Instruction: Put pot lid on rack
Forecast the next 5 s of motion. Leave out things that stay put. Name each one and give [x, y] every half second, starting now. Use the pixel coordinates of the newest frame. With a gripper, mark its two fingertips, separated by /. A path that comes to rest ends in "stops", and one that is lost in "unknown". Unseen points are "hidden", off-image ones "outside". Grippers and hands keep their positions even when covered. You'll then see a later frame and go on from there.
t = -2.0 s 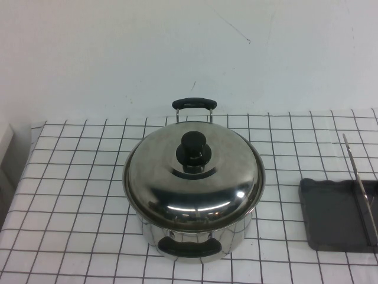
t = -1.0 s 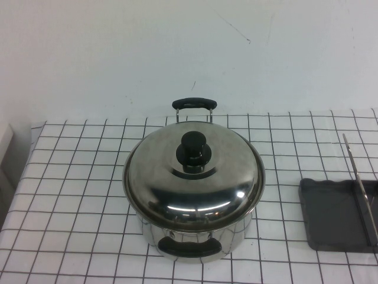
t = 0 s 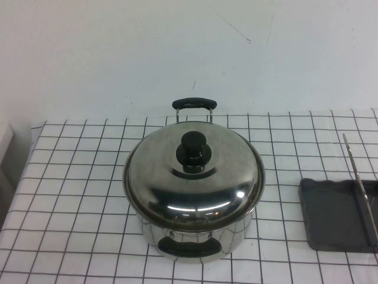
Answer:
steel pot lid with black knob: [194, 175] [194, 175] [194, 175] [194, 175] [194, 175] [200, 168] [227, 144] [264, 122] [287, 121] [291, 120] [298, 111]
robot's left gripper: outside outside [13, 153]/[13, 153] [148, 114]/[188, 129] [190, 120]/[227, 134] [204, 124]/[225, 132] [232, 79]/[252, 90] [238, 49]/[254, 43] [254, 75]/[261, 65] [271, 61]/[277, 49] [283, 38]/[290, 27]

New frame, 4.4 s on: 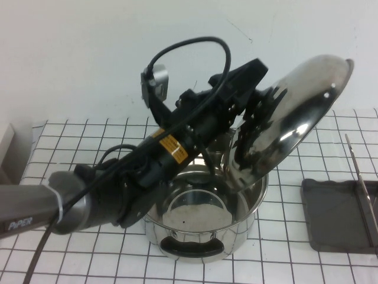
steel pot lid with black knob: [289, 122] [296, 113] [303, 104] [314, 95] [331, 87] [356, 90] [375, 117] [372, 148] [372, 163] [371, 162] [377, 170]
robot's left gripper: [263, 73]/[268, 61] [283, 38]/[290, 27] [283, 38]/[290, 27] [289, 43]/[297, 34] [294, 64]/[308, 54] [238, 78]/[247, 77] [219, 113]/[219, 113] [220, 129]/[220, 129] [219, 137]/[219, 137] [219, 142]/[219, 142] [186, 119]/[186, 119]
robot's right gripper: outside outside outside [366, 48]/[371, 63] [354, 64]/[354, 64] [376, 57]/[377, 57] outside [373, 137]/[375, 136] [370, 141]/outside outside outside

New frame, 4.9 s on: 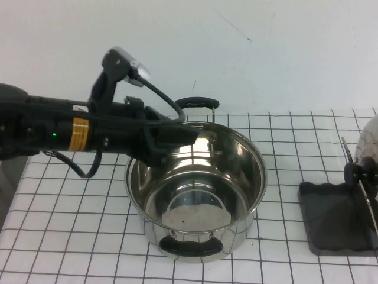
robot's left gripper: [200, 134]/[200, 134] [78, 133]/[78, 133] outside [31, 274]/[31, 274] [33, 276]/[33, 276] [33, 276]/[33, 276] [33, 276]/[33, 276] [33, 276]/[33, 276] [33, 276]/[33, 276] outside outside

